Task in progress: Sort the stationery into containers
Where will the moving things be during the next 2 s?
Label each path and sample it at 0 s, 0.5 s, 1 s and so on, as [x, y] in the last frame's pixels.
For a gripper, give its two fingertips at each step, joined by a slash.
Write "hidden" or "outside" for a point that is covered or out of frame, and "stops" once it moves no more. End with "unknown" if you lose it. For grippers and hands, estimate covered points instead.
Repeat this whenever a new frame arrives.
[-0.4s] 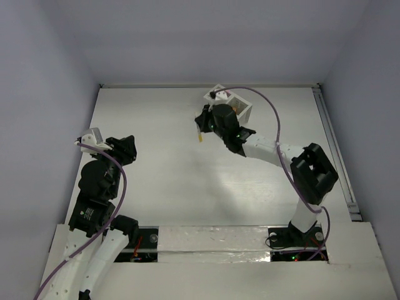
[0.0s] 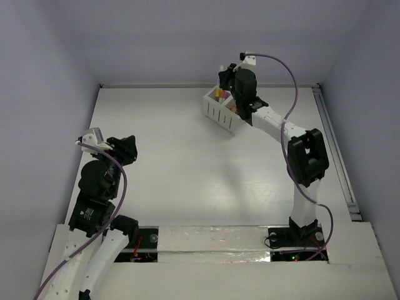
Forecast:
pen with orange cap: [219, 82] [223, 89] [222, 95] stops
robot's left gripper: [126, 137]/[133, 135] [127, 137]/[133, 135] [127, 137]/[134, 135] [126, 137]/[137, 133] [131, 129]/[146, 127]
robot's right gripper: [220, 73]/[220, 73] [222, 74]/[222, 74] [215, 83]/[229, 82] [251, 80]/[251, 80] [287, 108]/[303, 115]

